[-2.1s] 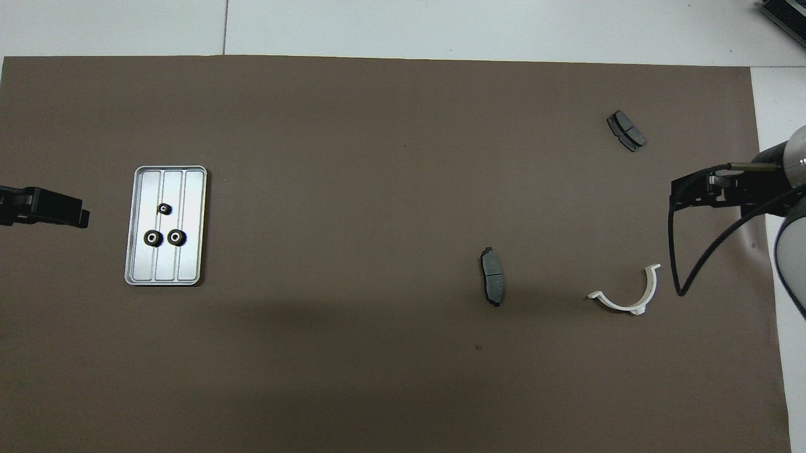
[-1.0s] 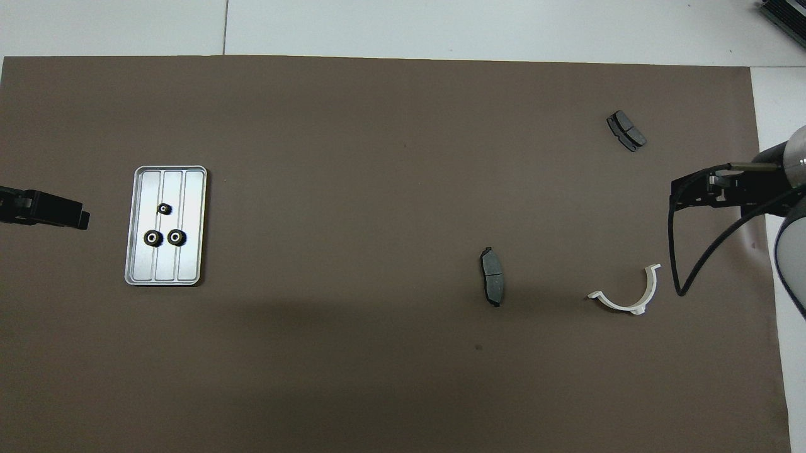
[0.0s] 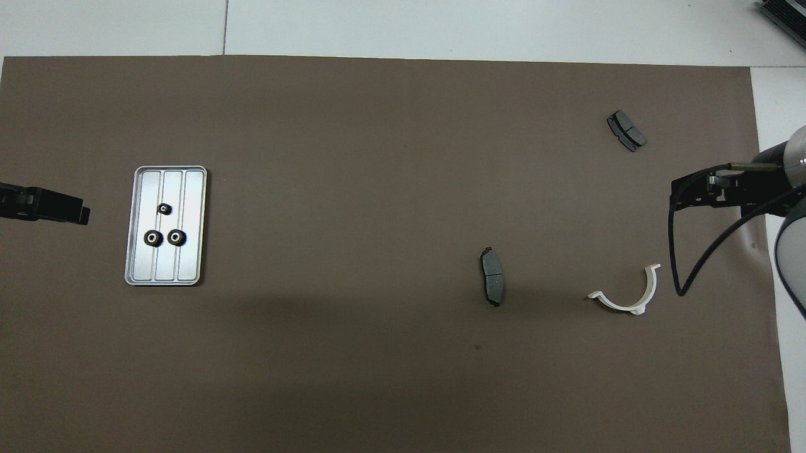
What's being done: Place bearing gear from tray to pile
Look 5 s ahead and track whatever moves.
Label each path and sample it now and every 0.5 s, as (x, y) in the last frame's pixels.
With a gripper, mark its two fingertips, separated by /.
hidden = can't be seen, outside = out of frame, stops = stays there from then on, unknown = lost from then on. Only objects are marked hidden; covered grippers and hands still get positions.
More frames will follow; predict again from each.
small black bearing gear: (164, 208) (164, 208) (164, 208) (164, 208) (164, 208) (164, 208) (164, 208) (167, 187) (287, 192) hidden (390, 213)
robot's left gripper: (79, 215)/(10, 210) (99, 190)/(36, 187) (136, 176)/(85, 176) (157, 184)/(110, 186) (165, 197)/(136, 201) (172, 202)/(146, 206) (165, 201)/(155, 203) (150, 181)/(138, 184) (294, 177)/(283, 182) (392, 202)/(382, 207) (384, 191)/(360, 207)

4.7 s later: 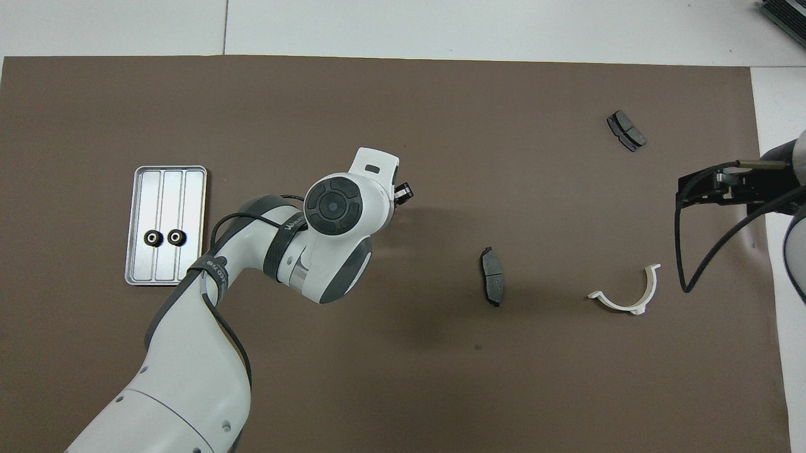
large black bearing gear: (176, 237) hidden (176, 237) (176, 237) (176, 237) (176, 237) (178, 235) (152, 205) (187, 195) (197, 198) (269, 202)
robot's left gripper: (390, 201)/(380, 207) (346, 164)/(312, 192) (194, 153)/(164, 195) (166, 207)/(142, 247) (174, 213)/(156, 247) (178, 217)/(164, 245) (177, 223)/(169, 237) (147, 197)/(135, 213) (197, 186)/(181, 200) (203, 188)/(188, 201) (242, 184)/(226, 197)
robot's right gripper: (748, 207)/(681, 200) (743, 200)/(676, 194) (669, 190)/(607, 184) (528, 183)/(476, 175) (442, 196)/(397, 190) (411, 202)/(373, 199) (409, 215)/(382, 213) (403, 211)/(381, 210) (401, 210)/(381, 209) (398, 210)/(388, 210) (436, 187)/(425, 187)

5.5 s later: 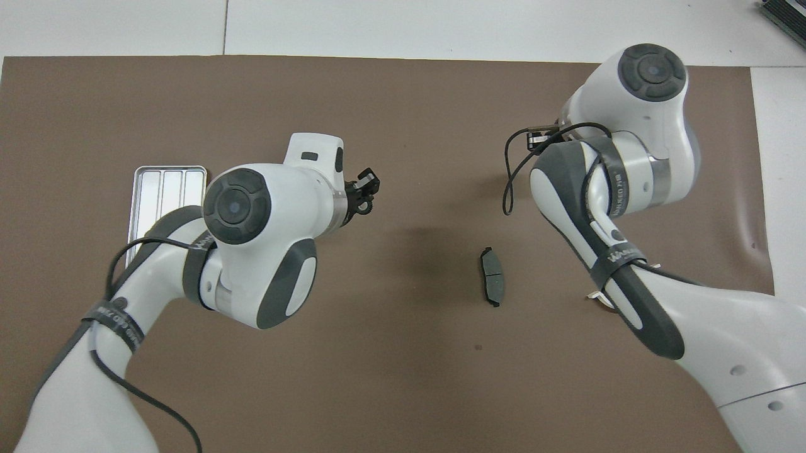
large black bearing gear: (364, 206) (405, 214) (405, 215) (405, 215) (405, 215) hidden hidden hidden hidden hidden hidden
large black bearing gear: hidden (152, 238) (152, 238) (152, 238) (152, 238) (151, 236) (142, 223) (130, 205) (254, 207) (375, 210) (392, 208)
robot's left gripper: (367, 192)/(353, 204) (409, 198)/(395, 212) (363, 178)/(333, 214) (189, 170)/(164, 213) (152, 200)/(127, 237) (161, 213)/(141, 242) (155, 221)/(146, 234) (132, 193)/(118, 207) (224, 176)/(209, 188) (379, 196)/(366, 207) (406, 191)/(394, 202)
robot's right gripper: (559, 153)/(547, 153) (641, 170)/(630, 170) (647, 179)/(619, 177) (606, 159)/(563, 158) (482, 166)/(439, 166) (429, 201)/(389, 203) (418, 210)/(392, 211) (413, 211)/(397, 212) (474, 170)/(458, 170) (559, 144)/(543, 145) (596, 132)/(580, 134)

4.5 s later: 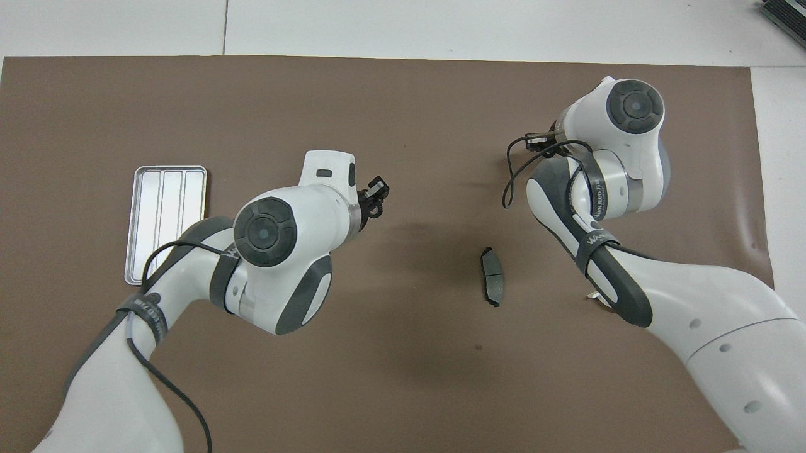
large black bearing gear: (374, 210) (391, 208) (404, 206) (404, 206) hidden hidden hidden hidden hidden hidden (567, 189)
robot's left gripper: (376, 196)/(364, 207) (406, 191)/(394, 202) (371, 168)/(337, 197) (252, 176)/(201, 185) (166, 212)/(106, 210) (120, 210)/(51, 210) (109, 205)/(41, 207) (101, 204)/(33, 208) stops
robot's right gripper: (556, 144)/(540, 145) (595, 133)/(579, 134) (589, 131)/(550, 135) (481, 150)/(443, 151) (430, 189)/(394, 189) (418, 206)/(389, 206) (415, 209)/(399, 209) (459, 189)/(443, 189) (563, 168)/(546, 169) (591, 185)/(562, 186) (624, 169)/(573, 170)

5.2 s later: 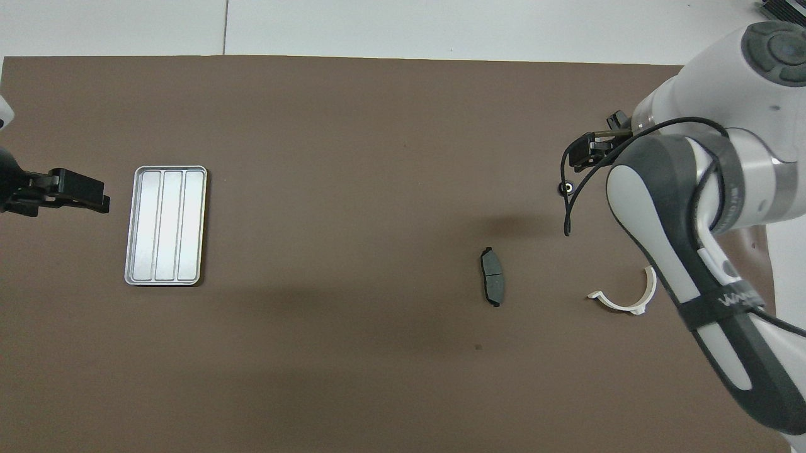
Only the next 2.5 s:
robot's left gripper: (101, 204)/(33, 208) (114, 205)/(47, 208) stops
robot's right gripper: (634, 164)/(579, 165) (716, 156)/(657, 152) (752, 157)/(691, 152) (692, 170)/(628, 173) (700, 177)/(637, 178) (701, 176)/(638, 178)

